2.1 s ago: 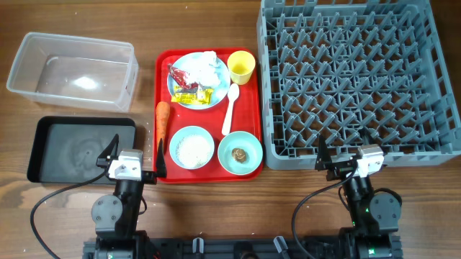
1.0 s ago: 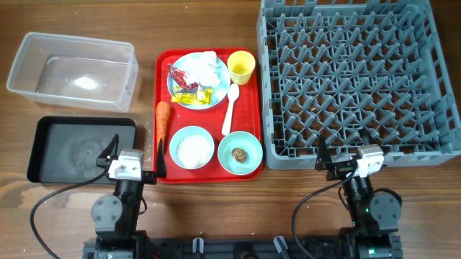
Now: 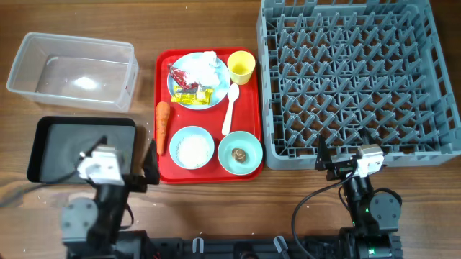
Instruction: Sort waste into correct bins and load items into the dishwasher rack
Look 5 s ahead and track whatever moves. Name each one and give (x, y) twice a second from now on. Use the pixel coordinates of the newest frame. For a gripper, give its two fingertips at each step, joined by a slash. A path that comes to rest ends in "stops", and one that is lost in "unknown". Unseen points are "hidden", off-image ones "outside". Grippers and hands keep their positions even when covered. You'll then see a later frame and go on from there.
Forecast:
large crumpled white napkin: (206, 69) (206, 69) (206, 69) (206, 69) (206, 69) (208, 68) (201, 63) (159, 53) (119, 49) (89, 70) (87, 84)
robot's left gripper: (108, 136)/(152, 140) (139, 87)/(176, 85) (172, 64)/(200, 62) (189, 68)/(207, 67) (190, 77)/(209, 77) (200, 75)/(200, 75) (197, 59)/(197, 59) (185, 48)/(185, 48) (100, 55)/(100, 55) (69, 78)/(70, 77) (62, 87)/(82, 68)

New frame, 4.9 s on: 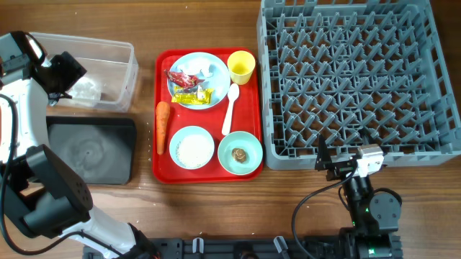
large crumpled white napkin: (86, 85) (89, 81) (89, 79) (89, 79) (90, 79) hidden hidden hidden (94, 78) stops
robot's left gripper: (62, 87)/(82, 68) (91, 78)/(94, 76) (115, 81)/(115, 81) (119, 92)/(119, 92) (124, 87)/(124, 87) (129, 79)/(129, 79) (123, 61)/(123, 61) (173, 38)/(189, 36) (192, 63)/(210, 63) (189, 67)/(208, 66) (199, 65)/(199, 65)

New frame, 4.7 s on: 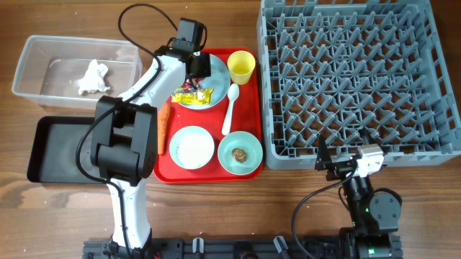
small crumpled white napkin: hidden (197, 33) (142, 22) (89, 58) (53, 89) stops
yellow wrapper: (192, 96) (193, 96) (193, 96) (193, 96) (193, 96) (193, 96) (193, 96) (193, 96) (194, 96) (197, 95) (201, 86)
robot's left gripper: (195, 66)/(202, 66) (198, 54)/(198, 54) (141, 26)/(141, 26) (56, 56)/(56, 55) (41, 72)/(64, 55) (64, 56)/(84, 42) (159, 64)/(183, 59) (170, 84)/(192, 79) (188, 90)/(212, 87) (196, 95)/(213, 93) (202, 95)/(202, 95)

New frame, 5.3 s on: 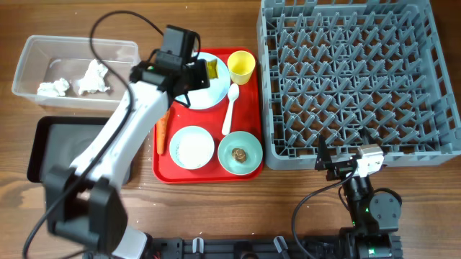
yellow wrapper: (199, 69) (128, 53) (78, 70) stops
robot's left gripper: (199, 75)/(199, 75) (105, 49)/(105, 49) (60, 70)/(78, 56) (91, 20)/(122, 10) (184, 49)/(208, 48) (173, 74)/(193, 71) (176, 84)/(194, 81) (175, 83)/(195, 79) (174, 87)/(194, 84) (177, 88)/(190, 86) (180, 90)/(189, 89)

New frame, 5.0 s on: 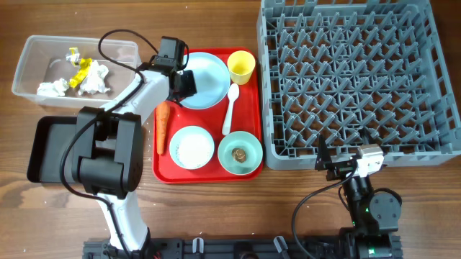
orange carrot: (162, 127) (162, 127) (162, 127) (162, 127) (162, 127) (162, 127) (163, 127) (165, 123) (160, 115) (131, 124) (102, 133)
robot's left gripper: (181, 89)/(188, 88) (170, 54)/(171, 54) (102, 70)/(105, 68) (88, 66)/(109, 51) (148, 99)/(169, 91) (156, 123)/(177, 119) (156, 121)/(176, 119) (163, 121)/(170, 121) (157, 100)/(164, 99) (89, 118)/(94, 113) (65, 140)/(68, 133)

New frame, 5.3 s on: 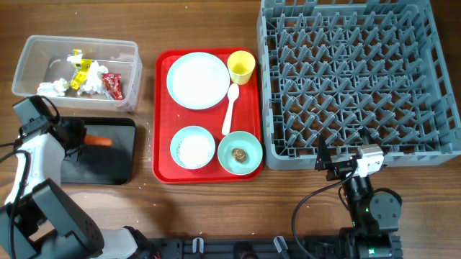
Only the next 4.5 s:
robot's left gripper: (79, 140)/(81, 134) (77, 141)/(79, 131) (79, 144)/(80, 134) (74, 142)/(77, 125) (73, 131)/(73, 131) (80, 155)/(80, 155) (83, 138)/(83, 137) (91, 117)/(92, 114) (183, 120)/(187, 118) (196, 110)/(205, 109)

